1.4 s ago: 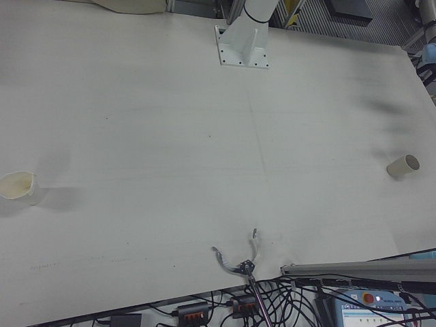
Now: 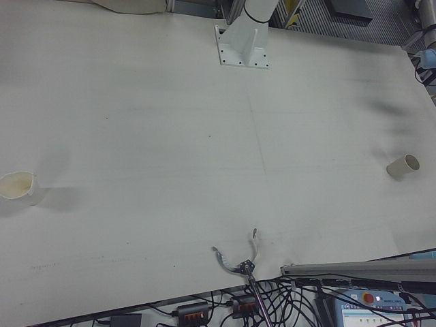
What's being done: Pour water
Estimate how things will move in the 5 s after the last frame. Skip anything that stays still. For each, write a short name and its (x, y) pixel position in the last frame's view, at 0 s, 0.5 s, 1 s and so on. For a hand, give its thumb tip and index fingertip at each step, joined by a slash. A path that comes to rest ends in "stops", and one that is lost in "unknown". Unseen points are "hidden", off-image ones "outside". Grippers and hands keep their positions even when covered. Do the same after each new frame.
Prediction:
right robot hand: outside outside outside outside outside (416, 137)/(435, 176) (408, 139)/(432, 179) (399, 141)/(429, 182) (396, 145)/(426, 185) (394, 149)/(422, 188) (393, 150)/(421, 189)

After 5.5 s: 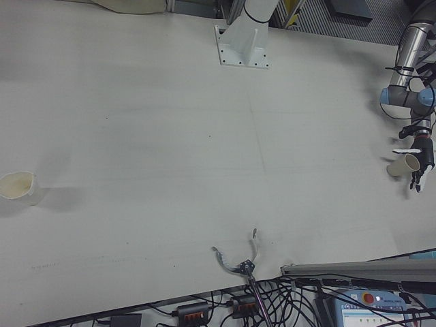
beige cylindrical cup: (403, 166) (402, 165) (402, 164) (402, 164) (403, 164) (404, 164) (404, 164) (407, 158) (409, 154) stops
right robot hand: (392, 151)/(420, 190) (390, 151)/(413, 181) (388, 152)/(405, 172) (387, 154)/(404, 169) (388, 155)/(404, 169) (390, 158)/(405, 169) (392, 159)/(406, 168) (394, 153)/(409, 163) (395, 149)/(411, 159) stops

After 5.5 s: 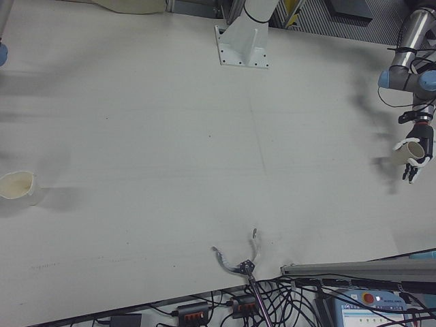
left robot hand: outside outside outside outside outside (19, 168)/(4, 209) (26, 173)/(10, 214) (33, 178)/(16, 219) (39, 183)/(22, 223) (42, 186)/(28, 221) (44, 189)/(33, 219)

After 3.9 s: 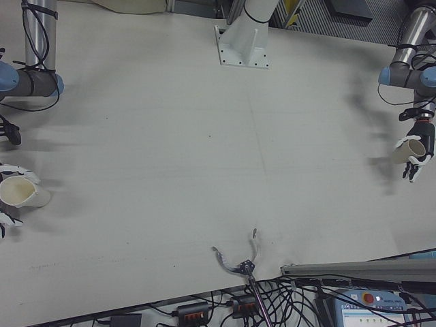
white paper cup with crumpled rim: (24, 192) (23, 193) (23, 194) (22, 195) (16, 193) (10, 191) (4, 189) (16, 188) (32, 188) (61, 182) (104, 170)
beige cylindrical cup: (409, 151) (408, 152) (408, 152) (407, 153) (404, 154) (400, 155) (396, 157) (378, 155) (358, 153) (341, 152) (326, 150)
left robot hand: (39, 182)/(21, 223) (41, 185)/(27, 221) (43, 188)/(32, 219) (45, 191)/(38, 217) (38, 191)/(31, 215) (30, 191)/(23, 212) (22, 191)/(15, 210) (37, 190)/(32, 208) (57, 189)/(53, 208) (85, 182)/(84, 201) (123, 170)/(125, 188)
right robot hand: (396, 147)/(409, 157) (395, 148)/(409, 158) (395, 148)/(409, 158) (394, 148)/(409, 159) (391, 149)/(405, 160) (387, 150)/(401, 161) (383, 151)/(397, 162) (366, 149)/(378, 161) (346, 146)/(357, 159) (329, 144)/(338, 157) (315, 142)/(323, 155)

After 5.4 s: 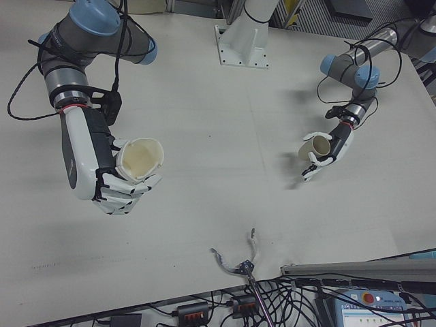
white paper cup with crumpled rim: (140, 160) (179, 145) (218, 131) (258, 116) (270, 115) (281, 116) (285, 117) (283, 120) (280, 121) (277, 121) (257, 119)
beige cylindrical cup: (314, 149) (302, 147) (291, 146) (279, 145) (276, 145) (275, 145) (273, 145) (272, 143) (271, 141) (272, 140) (280, 135)
left robot hand: (155, 159)/(160, 177) (193, 144)/(204, 163) (231, 130)/(247, 150) (269, 115)/(291, 136) (279, 114)/(298, 133) (288, 114)/(302, 130) (291, 116)/(303, 130) (288, 118)/(300, 133) (286, 119)/(297, 135) (283, 119)/(294, 136) (268, 116)/(283, 146)
right robot hand: (303, 140)/(310, 153) (291, 138)/(297, 153) (280, 137)/(284, 153) (268, 136)/(271, 153) (265, 136)/(269, 152) (264, 136)/(268, 152) (263, 135)/(267, 151) (260, 133)/(265, 150) (260, 131)/(265, 149) (260, 130)/(266, 148) (268, 124)/(274, 142)

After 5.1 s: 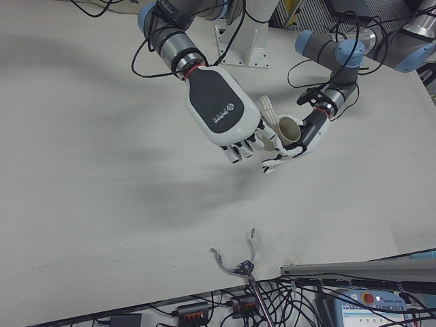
white paper cup with crumpled rim: (253, 119) (179, 105) (104, 91) (42, 80) hidden hidden hidden hidden hidden hidden hidden
beige cylindrical cup: (281, 134) (291, 134) (301, 134) (318, 137) (367, 151) (395, 159) (398, 164) (397, 171) (396, 174) stops
left robot hand: (266, 116)/(281, 148) (200, 112)/(208, 139) (135, 109)/(135, 130) (80, 106)/(75, 123) outside outside outside outside outside outside outside
right robot hand: (269, 123)/(275, 140) (279, 123)/(286, 139) (288, 123)/(297, 138) (304, 126)/(315, 139) (351, 141)/(368, 154) (378, 149)/(397, 162) (382, 155)/(398, 167) (382, 163)/(397, 175) (382, 166)/(395, 178) stops

